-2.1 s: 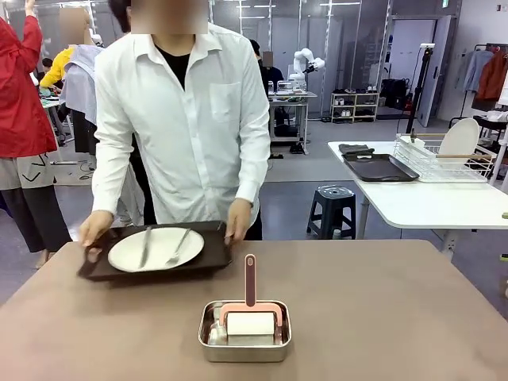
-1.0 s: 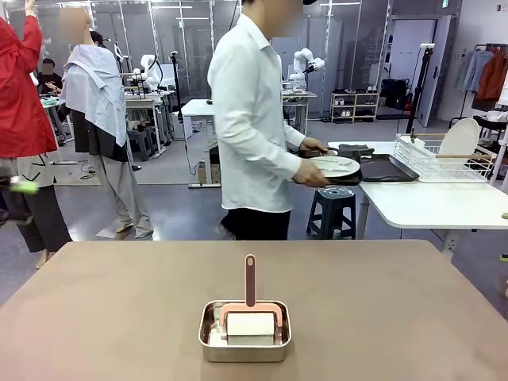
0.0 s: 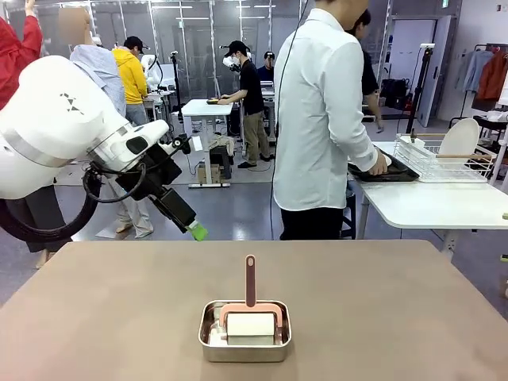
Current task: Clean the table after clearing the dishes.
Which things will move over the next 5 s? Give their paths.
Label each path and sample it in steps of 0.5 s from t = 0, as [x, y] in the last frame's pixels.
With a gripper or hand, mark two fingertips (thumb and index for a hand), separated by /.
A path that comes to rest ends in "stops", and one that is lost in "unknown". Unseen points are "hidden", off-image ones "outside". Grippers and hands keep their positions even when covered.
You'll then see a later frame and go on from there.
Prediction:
white plate: [368, 160] [377, 164] stops
metal knife: [367, 163] [376, 166] [380, 167] [380, 167] [379, 167] [380, 152] [384, 118] [376, 117] [376, 112] [370, 110] [370, 118]
metal fork: [370, 158] [378, 161] stops
dark gray cloth: hidden hidden hidden [356, 149] [356, 149] hidden [383, 119] [375, 119] [371, 112] [370, 111] [367, 121]
hand on the left: [387, 167]/[382, 174] [392, 167]/[388, 176] [383, 164]/[379, 171] [381, 160]/[375, 166] [378, 162]/[373, 167] [377, 150]/[372, 157] [379, 121]/[376, 129] [367, 122]/[366, 130] [372, 115]/[371, 122] [363, 116]/[362, 122] [365, 118]/[364, 125]
hand on the right: outside outside outside outside outside outside [374, 105]/[378, 111] [371, 110]/[374, 116] [363, 106]/[369, 112] [358, 106]/[364, 112] outside
robot's left gripper: [203, 237]/[190, 228] [200, 234]/[187, 226] [209, 230]/[204, 218] [239, 235]/[243, 225] [249, 244]/[253, 233] [248, 252]/[250, 242] [248, 269]/[250, 260] [253, 278]/[254, 271] [251, 286]/[252, 284] [251, 285]/[251, 285] [250, 280]/[250, 278]

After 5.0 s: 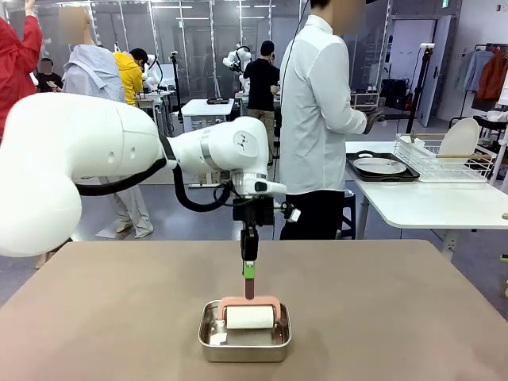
pink lint roller: [249, 298] [225, 255] [192, 254] [187, 270] [186, 273] [187, 277] [184, 279] [176, 279] [148, 276] [116, 272] [91, 257]
metal knife: [370, 118] [386, 119] [411, 129] [413, 138] [413, 141] stops
metal fork: [380, 164] [380, 164] [380, 164] [380, 164] [380, 164] [380, 164] [381, 149] [382, 125] [379, 116] stops
dark gray cloth: [367, 121] [361, 120] [354, 127] [352, 129] hidden hidden hidden [379, 119] stops
hand on the left: [365, 118]/[364, 125] [386, 115]/[384, 121] [416, 118]/[413, 124] [407, 134]/[404, 139] [384, 154]/[380, 159] [379, 163]/[373, 169] [379, 150]/[375, 156] [375, 126]/[373, 133] [370, 117]/[370, 125] stops
robot's left gripper: [250, 280]/[250, 278] [219, 220]/[214, 221] [175, 245]/[168, 248] [176, 253]/[169, 256] [175, 253]/[169, 256] [174, 263]/[168, 266] [178, 262]/[172, 266] [167, 264]/[162, 268] [136, 261]/[131, 266] [103, 257]/[98, 261] [63, 252]/[57, 256]

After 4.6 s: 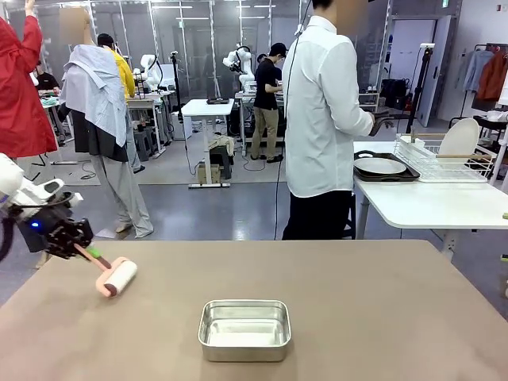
pink lint roller: [110, 271] [86, 254] [63, 236] [54, 229] [53, 229] [55, 228] [112, 234] [172, 256] [194, 270] [219, 283] [246, 291]
white plate: [380, 166] [380, 166] [380, 166] [380, 166] [380, 166] [380, 166] [379, 165] [378, 164] [370, 147] [373, 144] [375, 144]
metal fork: [381, 118] [377, 117] [373, 116] [384, 120] [406, 127] [414, 140] stops
dark gray cloth: [377, 121] [375, 119] [373, 117] [366, 122] [356, 133] hidden hidden hidden [378, 132] [372, 135] [367, 138]
hand on the left: [373, 117]/[372, 125] [370, 116]/[369, 124] [366, 116]/[366, 123] [384, 117]/[382, 124] [416, 120]/[413, 127] [431, 135]/[427, 142] [419, 147]/[414, 153] [399, 163]/[393, 170] [375, 146]/[371, 153] [371, 141]/[367, 148] [372, 139]/[368, 147]
robot's left gripper: [94, 255]/[89, 259] [61, 252]/[55, 255] [52, 233]/[46, 237] [36, 203]/[29, 206] [42, 213]/[35, 216] [43, 210]/[36, 213] [109, 189]/[105, 188] [170, 229]/[170, 224] [191, 251]/[192, 243] [206, 261]/[208, 253] [248, 274]/[250, 268]

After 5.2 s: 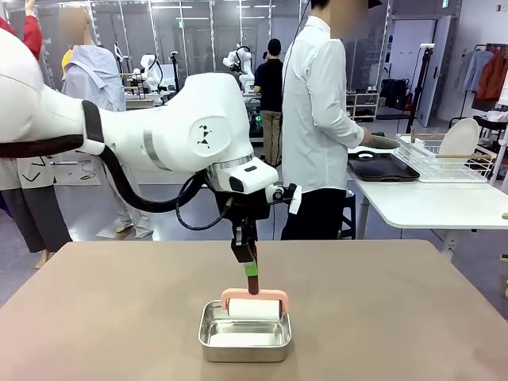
pink lint roller: [254, 291] [245, 297] [242, 303] stops
white plate: [374, 141] [375, 144] [379, 141] [427, 131] [454, 131] [449, 143] stops
dark gray cloth: [367, 138] [375, 132] [375, 144] [365, 140] [356, 139] [350, 141] [356, 140] [359, 146] [357, 151] stops
hand on the left: [371, 137]/[367, 144] [371, 140]/[367, 148] [378, 137]/[373, 146] [431, 121]/[428, 130] [463, 118]/[460, 127] [459, 135]/[453, 145] [407, 166]/[399, 174] [338, 196]/[328, 200] [323, 196]/[312, 199] [319, 196]/[309, 200] [315, 196]/[306, 201]
hand on the right: outside [364, 124]/[369, 129] outside outside outside outside outside [348, 142]/[349, 149] [339, 156]/[338, 162] [334, 167]/[334, 174] [329, 179]/[331, 185]
robot's left gripper: [253, 273]/[255, 267] [246, 280]/[247, 275] [243, 287]/[243, 282] [243, 287]/[243, 270] [245, 282]/[245, 262] [243, 279]/[243, 259] [244, 281]/[245, 261] [245, 255]/[240, 242] [164, 173]/[155, 186] [55, 175]/[52, 201] [26, 191]/[23, 218]

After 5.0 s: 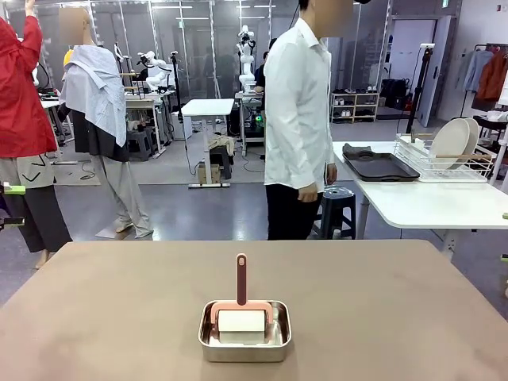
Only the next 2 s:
hand on the left: [315, 196]/[306, 201] [237, 212]/[231, 216] [227, 220]/[222, 225] [217, 228]/[213, 233] [212, 233]/[208, 239]
hand on the right: [329, 179]/[331, 185] [321, 197]/[323, 202] [313, 213]/[316, 219] [305, 229]/[309, 235] [304, 237]/[309, 244]

